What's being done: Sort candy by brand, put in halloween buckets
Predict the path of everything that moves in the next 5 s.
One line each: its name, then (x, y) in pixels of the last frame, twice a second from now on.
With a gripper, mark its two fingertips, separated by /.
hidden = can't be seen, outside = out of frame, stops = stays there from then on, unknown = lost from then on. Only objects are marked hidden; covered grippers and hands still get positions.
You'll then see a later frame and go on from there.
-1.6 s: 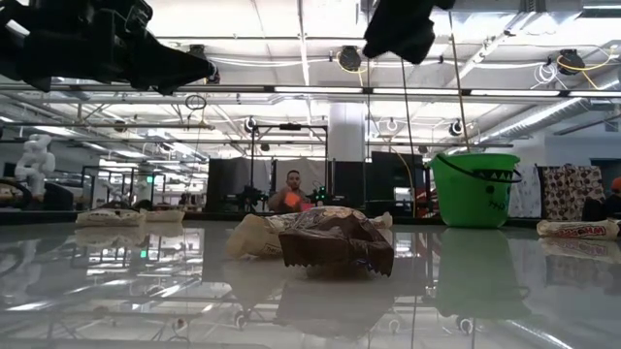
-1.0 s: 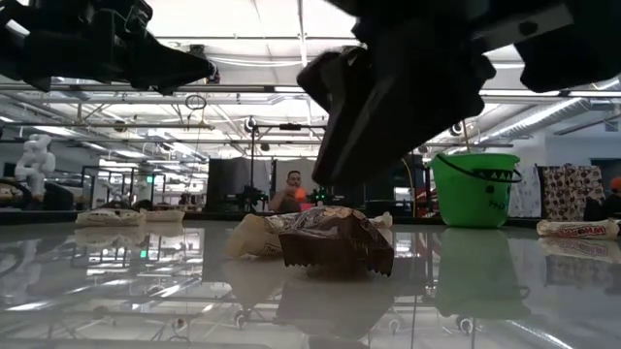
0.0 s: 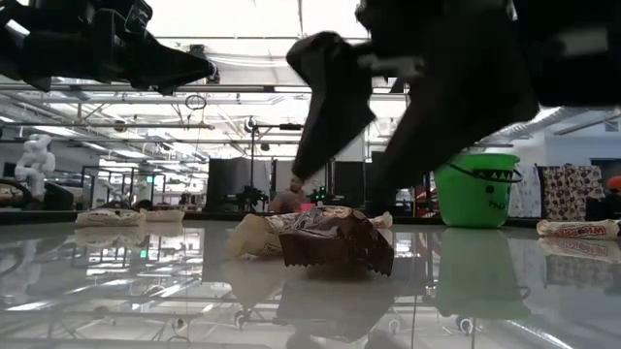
brown wrapped candy: (336, 244) (326, 244) (316, 243) (348, 194) (380, 144) (425, 144) (445, 147) (478, 146) hidden hidden hidden
robot's left gripper: (213, 70)/(209, 65) (213, 70)/(209, 65) (213, 70)/(209, 65) (213, 70)/(209, 65) (213, 70)/(209, 66) (213, 75)/(208, 71) (212, 80)/(207, 75) (212, 82)/(207, 77) (212, 78)/(208, 73) (211, 98)/(208, 94) (226, 95)/(229, 90)
robot's right gripper: (370, 191)/(303, 172) (387, 276)/(314, 241) (373, 271)/(328, 250) (321, 124)/(306, 123) (395, 141)/(387, 137) (433, 140)/(434, 136) (448, 150)/(453, 148) (483, 149)/(488, 146) (469, 158)/(476, 154) (453, 143)/(463, 139) (394, 104)/(402, 107)

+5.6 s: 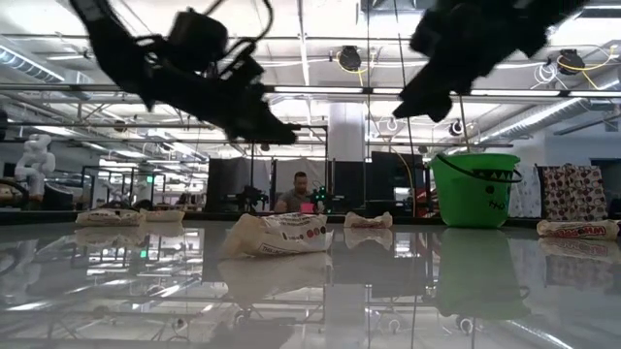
robot's left gripper: (293, 141)/(297, 140) (361, 187)/(367, 187) (360, 209)/(366, 210) (348, 214)/(355, 213) (345, 216)/(352, 215) (343, 222)/(345, 222) (352, 216)/(352, 216) (364, 205)/(365, 206) (350, 199)/(360, 201) (340, 190)/(347, 197) (280, 140)/(287, 142)
robot's right gripper: (397, 102)/(393, 117) (432, 109)/(416, 121) (444, 128)/(428, 141) (434, 113)/(419, 128) (431, 107)/(416, 121) (429, 103)/(413, 117) (432, 109)/(416, 122) (434, 112)/(419, 127) (435, 113)/(419, 127) (414, 135)/(411, 137) (394, 178)/(402, 178)

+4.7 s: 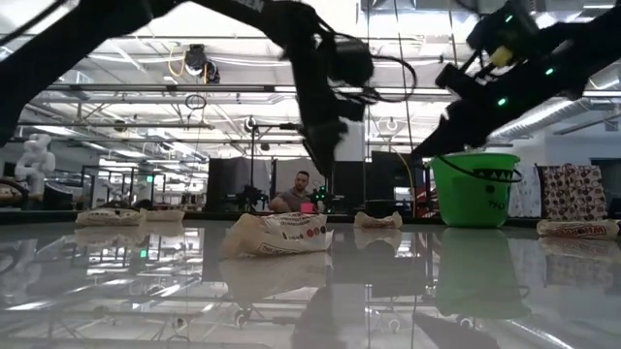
cream wrapped candy: (378, 220) (381, 221) (384, 221) (373, 208) (349, 166) (343, 157) (342, 156) (341, 155) (340, 155) (359, 158) (346, 141)
robot's left gripper: (322, 174)/(328, 180) (278, 135)/(286, 134) (274, 164)/(281, 159) (309, 145)/(318, 128) (312, 161)/(329, 140) (323, 167)/(339, 146) (327, 172)/(343, 151) (334, 165)/(344, 148) (337, 159)/(340, 155) (318, 134)/(320, 130) (294, 106)/(295, 101)
robot's right gripper: (411, 158)/(414, 156) (388, 205)/(397, 203) (391, 231)/(397, 230) (376, 207)/(378, 208) (349, 159)/(349, 161) (346, 155)/(346, 156) (342, 148)/(343, 149) (341, 147)/(342, 148) (342, 146)/(342, 147) (368, 149)/(368, 150) (362, 133)/(362, 135)

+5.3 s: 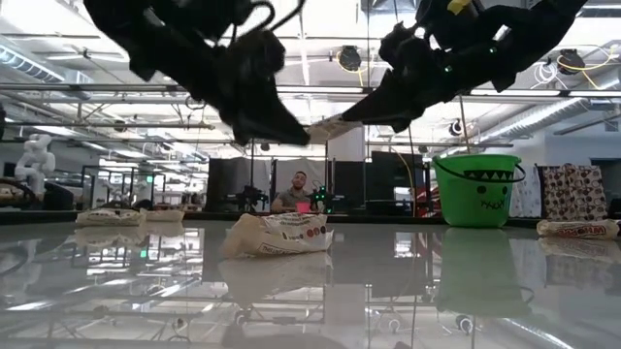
cream wrapped candy: (333, 128) (336, 131) (341, 124) (338, 128) (338, 126) (339, 124) (339, 124) (339, 121) (340, 119) (321, 102) (189, 33)
robot's left gripper: (308, 143)/(309, 139) (318, 152)/(320, 155) (323, 127)/(325, 139) (310, 131)/(314, 148) (325, 120)/(330, 133) (345, 118)/(358, 134) (336, 134)/(352, 142) (341, 135)/(352, 139) (345, 134)/(350, 136) (324, 116)/(327, 117) (183, 52)/(179, 36)
robot's right gripper: (344, 120)/(344, 122) (345, 123)/(345, 125) (345, 123)/(345, 125) (345, 122)/(345, 125) (344, 121)/(344, 123) (344, 121)/(344, 123) (343, 119)/(344, 121) (343, 119)/(344, 121) (341, 112)/(342, 119) (348, 96)/(348, 108) (354, 94)/(351, 108)

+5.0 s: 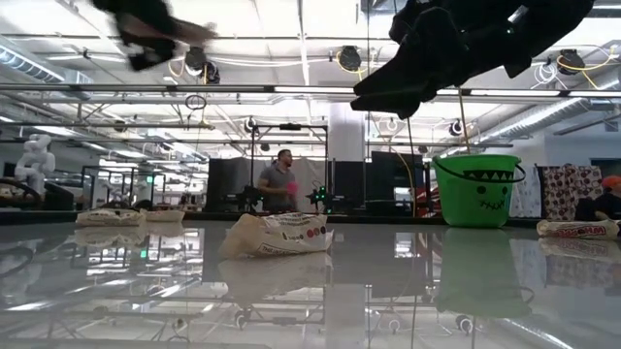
robot's left gripper: (183, 52)/(179, 36) outside outside outside outside (92, 86)/(89, 66) (144, 128)/(146, 126) (128, 176)/(132, 178) (116, 214)/(118, 218) (120, 225)/(122, 230) (125, 225)/(126, 226)

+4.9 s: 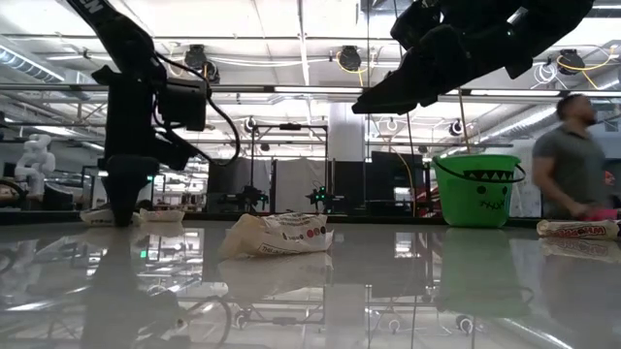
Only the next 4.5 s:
cream wrapped candy: (111, 218) (110, 177) (66, 60) hidden hidden hidden hidden hidden hidden hidden
robot's left gripper: (122, 226)/(123, 228) (120, 191)/(121, 186) (43, 51)/(40, 36) outside outside outside (137, 119)/(133, 114) (179, 172)/(182, 175) (175, 204)/(178, 208) (176, 219)/(178, 224)

